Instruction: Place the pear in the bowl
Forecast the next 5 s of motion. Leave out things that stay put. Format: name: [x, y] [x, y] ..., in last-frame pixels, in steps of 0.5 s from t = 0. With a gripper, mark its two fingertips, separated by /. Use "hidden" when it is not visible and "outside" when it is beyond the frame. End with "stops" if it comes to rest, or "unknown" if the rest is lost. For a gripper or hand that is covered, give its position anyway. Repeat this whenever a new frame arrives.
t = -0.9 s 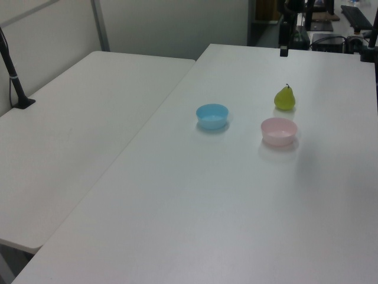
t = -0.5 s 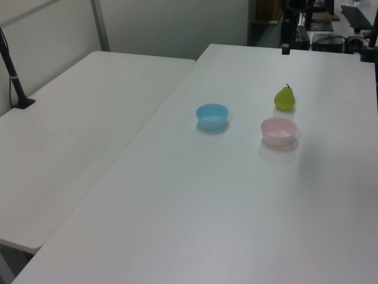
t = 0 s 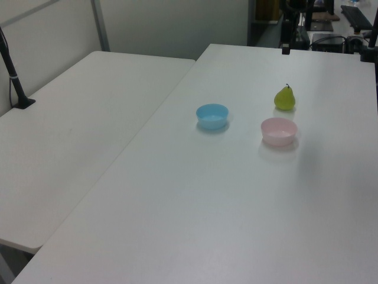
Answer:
green pear: [285, 99] [285, 99] [285, 99] [285, 99] [285, 99] [285, 97] [290, 88] [283, 103] [280, 116] [279, 125] [282, 127]
gripper: [292, 41]/[286, 54] [297, 37]/[291, 48] [296, 43]/[290, 55] [288, 69]/[283, 80] [289, 90]/[286, 103] [288, 93]/[286, 104] [294, 83]/[291, 93] [285, 98]/[282, 111] [283, 111]/[279, 124] [283, 117]/[278, 131] [280, 103]/[274, 119]

